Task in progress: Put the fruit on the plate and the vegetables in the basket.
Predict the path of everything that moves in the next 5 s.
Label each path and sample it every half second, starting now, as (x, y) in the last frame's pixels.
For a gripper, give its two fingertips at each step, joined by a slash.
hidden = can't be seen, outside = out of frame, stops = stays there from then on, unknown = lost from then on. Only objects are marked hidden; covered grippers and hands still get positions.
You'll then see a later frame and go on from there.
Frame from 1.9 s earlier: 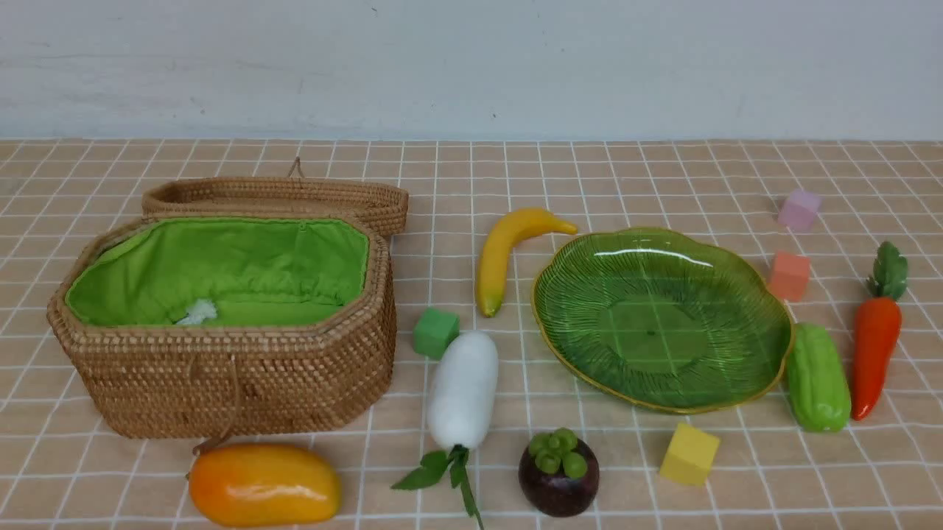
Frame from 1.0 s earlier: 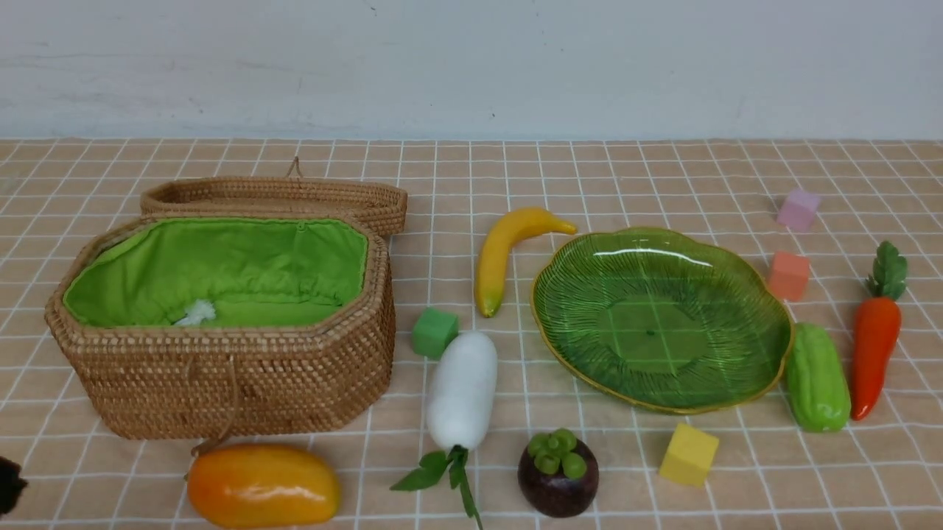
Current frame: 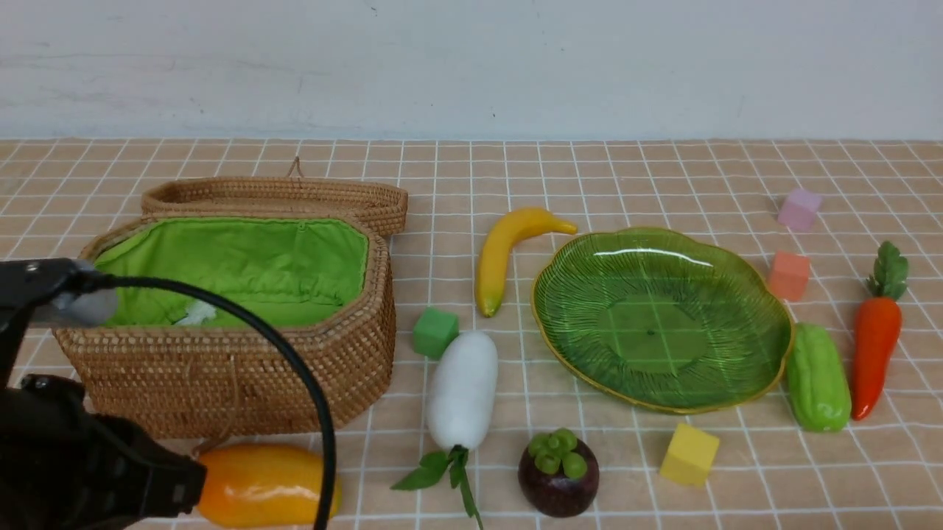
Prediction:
orange mango: (265, 486) (265, 486) (263, 490) (257, 500) (252, 510) (408, 419) (606, 303) (626, 301) (615, 291) (607, 284) (604, 280)
white radish with leaves: (461, 400) (461, 400) (461, 400) (461, 400) (461, 400) (461, 400) (461, 400) (461, 400) (461, 400) (460, 400) (447, 375)
robot's left gripper: (191, 491)/(191, 491) (238, 509)/(238, 509) (272, 491)/(272, 493) (282, 447)/(280, 526) (275, 494)/outside (446, 372)/(471, 441) (639, 256)/(679, 294) (615, 264)/(670, 306) (534, 256)/(534, 256) (434, 350)/(500, 385) (439, 380)/(490, 408)

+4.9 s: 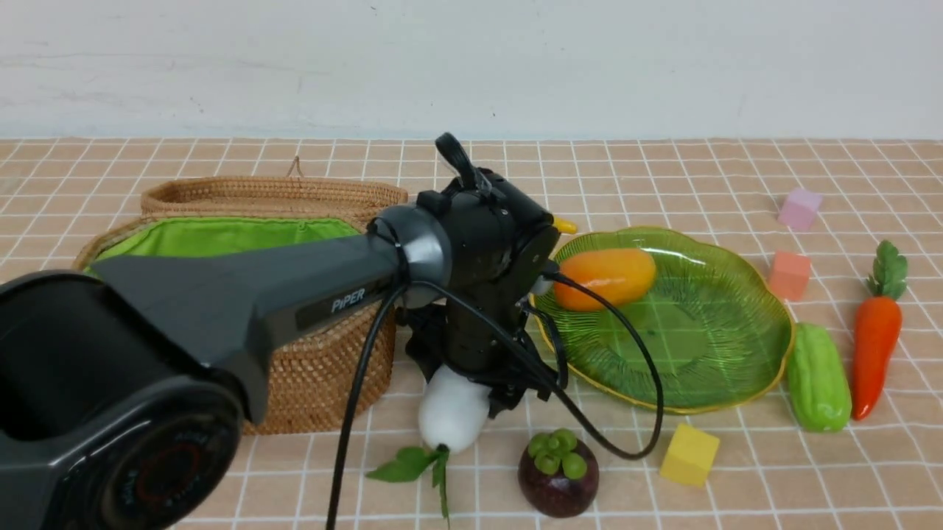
white radish with leaves: (457, 400) (408, 273) (183, 234) (239, 296) (253, 305) (267, 315) stops
yellow banana: (510, 250) (510, 250) (510, 250) (510, 250) (510, 250) (510, 250) (513, 251) (520, 253) (523, 238) (558, 221) (709, 299)
robot's left gripper: (440, 380)/(491, 409) (484, 244)/(541, 289) (219, 218)/(230, 272) (252, 201)/(288, 256) (487, 236)/(508, 243) (471, 230)/(516, 246) (477, 244)/(522, 259) (478, 274)/(521, 289) (483, 277)/(510, 287) (485, 186)/(516, 194) (660, 316)/(686, 339)

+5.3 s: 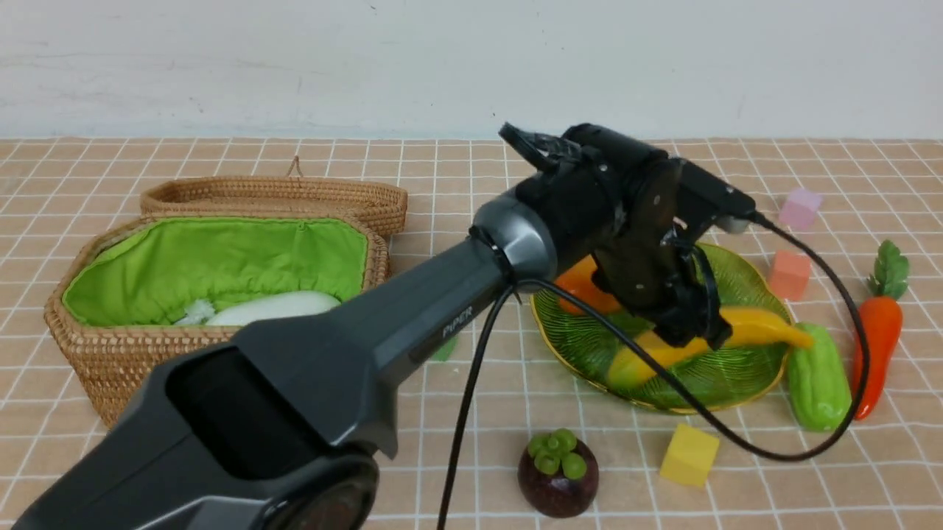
yellow banana: (703, 340) (669, 324) stops
dark purple mangosteen: (558, 474) (558, 474) (558, 474) (536, 462) (627, 372) (662, 339) (638, 352) stops
light green gourd: (818, 378) (818, 378) (818, 378) (818, 378) (818, 378) (818, 378) (818, 378) (818, 378) (812, 366) (784, 303) (757, 240)
robot's left gripper: (648, 304)/(689, 338) (596, 229)/(637, 249) (538, 409)/(593, 463) (521, 450)/(560, 506) (666, 284)/(723, 329) (674, 295)/(734, 344) (568, 156)/(582, 162) (275, 391)/(275, 391) (231, 412)/(231, 412) (232, 413)/(232, 413) (99, 392)/(99, 392)
robot's right gripper: outside outside outside outside outside outside (920, 409)/outside (855, 372)/(896, 378) (783, 394)/(845, 394) (792, 414)/(844, 412) (826, 393)/(885, 400)

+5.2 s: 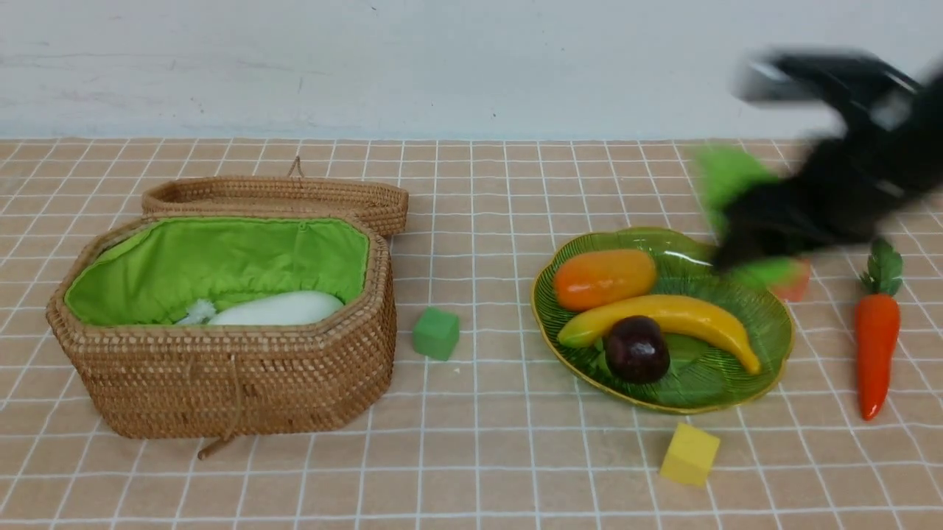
light green gourd: (746, 215) (225, 180) (224, 241) (222, 290) stops
orange carrot with leaves: (878, 334) (878, 334) (878, 334) (878, 334) (857, 315) (752, 219) (526, 166) (195, 204) (180, 327) stops
robot's left gripper: outside outside outside outside (47, 527)/(47, 527) outside outside outside outside outside outside
robot's right gripper: (710, 270)/(762, 262) (251, 251)/(282, 203) (313, 225)/(358, 168) (890, 282)/(915, 284) (833, 357)/(892, 377) (850, 365)/(885, 373) (416, 191)/(440, 171) (233, 265)/(268, 213) (492, 169)/(509, 154) (795, 453)/(800, 449) (842, 504)/(853, 497)

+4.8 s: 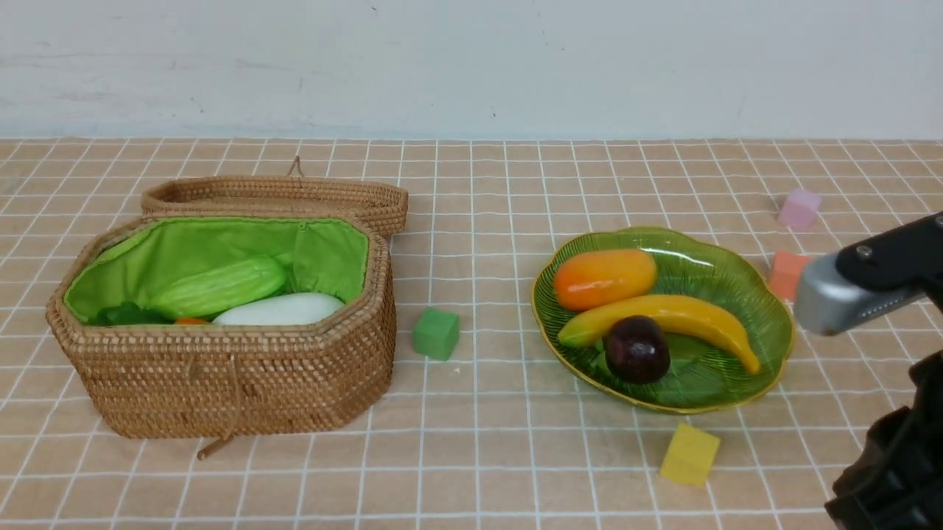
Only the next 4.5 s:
robot's right gripper: (840, 504)/(850, 497) outside outside stops

